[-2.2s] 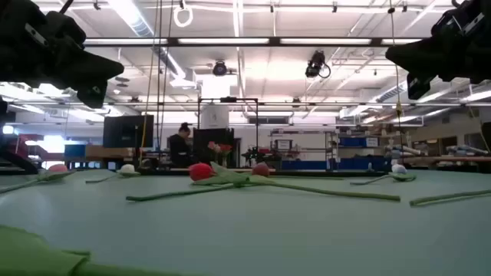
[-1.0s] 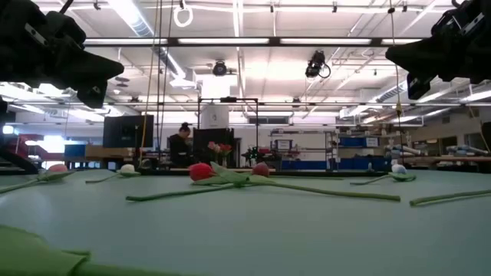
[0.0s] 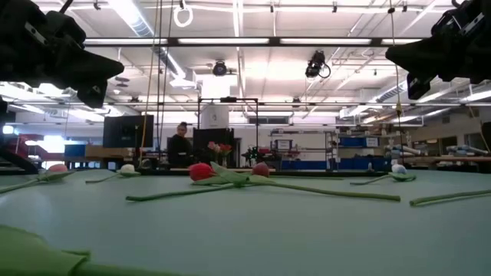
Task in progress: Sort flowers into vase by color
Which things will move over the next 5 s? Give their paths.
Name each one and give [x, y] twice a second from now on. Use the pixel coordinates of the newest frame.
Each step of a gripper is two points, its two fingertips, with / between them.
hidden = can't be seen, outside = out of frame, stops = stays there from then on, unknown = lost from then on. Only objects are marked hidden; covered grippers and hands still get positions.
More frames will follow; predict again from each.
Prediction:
white tulip: [120, 174] [120, 174] [120, 174] [120, 174] [120, 174] [120, 174] [120, 174] [120, 174] [120, 174] [123, 169] [150, 133]
robot's left gripper: [121, 69]/[119, 68] [127, 62]/[126, 59] [136, 92]/[137, 90] [148, 91]/[149, 89] [142, 115]/[143, 113] [122, 158]/[135, 152] [116, 155]/[131, 151] [111, 174]/[124, 172] [115, 181]/[120, 181] [124, 178]/[125, 178] [160, 134]/[160, 133]
robot's right gripper: [387, 53]/[385, 56] [387, 53]/[385, 56] [382, 47]/[381, 50] [371, 87]/[371, 89] [361, 94]/[361, 96] [360, 106]/[361, 107] [358, 99]/[361, 107] [357, 103]/[360, 111] [360, 106]/[363, 115] [357, 108]/[361, 116] [347, 79]/[349, 87]

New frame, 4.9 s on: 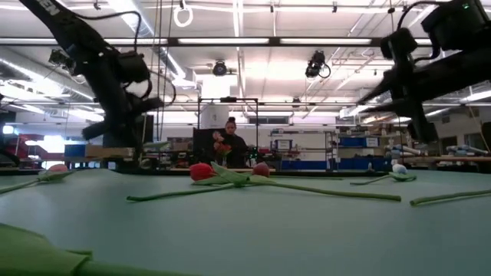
white tulip: [138, 150] [193, 76] [221, 45] [223, 41] [230, 45] [233, 49] [241, 53] [245, 51] hidden hidden hidden
robot's left gripper: [144, 150]/[145, 150] [206, 69]/[206, 68] [231, 40]/[231, 39] [233, 27]/[233, 26] [242, 25]/[242, 24] [240, 48]/[240, 35] [242, 35]/[241, 26] [244, 22]/[244, 22] [239, 6]/[239, 6] outside outside
robot's right gripper: [354, 103]/[357, 111] [306, 23]/[307, 41] [248, 10]/[252, 31] outside/[237, 17] [232, 8]/[233, 20] [234, 19]/[234, 20] [235, 13]/[235, 14] [235, 15]/[237, 26] outside/[248, 12] outside/[288, 1] [276, 4]/[283, 17]

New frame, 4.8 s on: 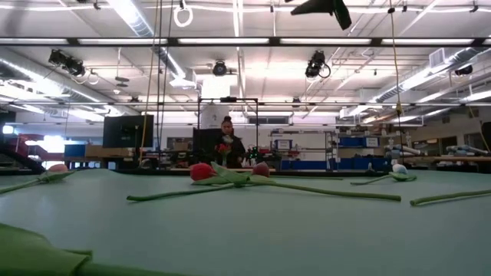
robot's right gripper: [286, 1]/[291, 13] [258, 4]/[266, 19] outside/[268, 14] outside/[268, 12] outside/[267, 7] outside/[263, 3] outside outside outside stops

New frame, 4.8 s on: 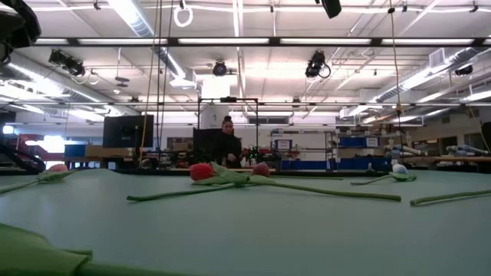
light blue tulip: [393, 176] [393, 176] [393, 176] [393, 176] [393, 176] [393, 176] [393, 176] [392, 175] [391, 173] [332, 108] [284, 54]
robot's left gripper: outside outside outside outside outside [28, 80]/[38, 72] [120, 74]/[132, 61] [158, 97]/[171, 86] [162, 113]/[175, 105] [205, 87]/[214, 74] [252, 52]/[258, 29]
robot's right gripper: outside outside outside outside [282, 19]/[302, 45] [397, 93]/[428, 95] [388, 152]/[417, 153] [387, 178]/[410, 181] [392, 182]/[398, 182] [317, 126]/[318, 127] [276, 41]/[276, 41]

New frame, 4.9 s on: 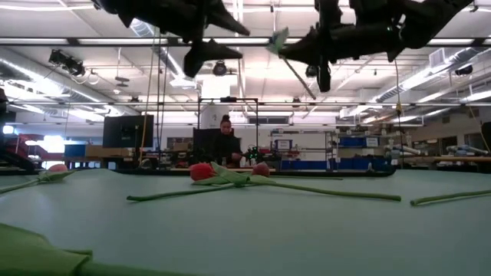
light blue tulip: [284, 55] [285, 48] [287, 40] [286, 29] [286, 25] [284, 19] hidden [8, 9] hidden hidden hidden
robot's left gripper: [243, 56]/[250, 34] [271, 40]/[275, 20] [286, 28]/[288, 18] [286, 28]/[290, 11] [286, 24]/[289, 11] [281, 19]/[282, 18] outside outside outside outside outside
robot's right gripper: [279, 53]/[279, 53] [272, 20]/[272, 21] [272, 20]/[272, 20] [273, 7]/[272, 8] [273, 2]/[273, 3] [273, 12]/[272, 14] [282, 33]/[286, 50] [284, 34]/[290, 52] [278, 46]/[287, 66] [282, 42]/[290, 62] [281, 39]/[289, 60]

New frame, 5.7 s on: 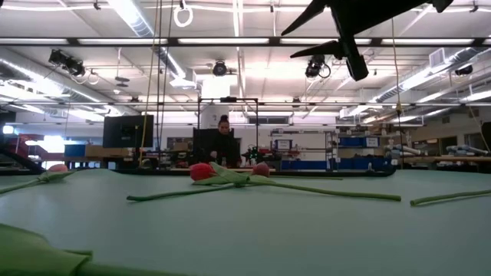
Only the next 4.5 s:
robot's left gripper: outside outside outside outside outside outside [53, 48]/[49, 36] [72, 67]/[77, 60] [111, 68]/[121, 59] [156, 90]/[167, 81]
robot's right gripper: [281, 36]/[289, 57] [281, 35]/[289, 56] [280, 33]/[289, 55] [279, 28]/[286, 50] [278, 26]/[286, 51] [290, 65]/[304, 87] [299, 91]/[316, 110] [312, 115]/[329, 129] [330, 133]/[344, 143] [267, 160]/[280, 170]

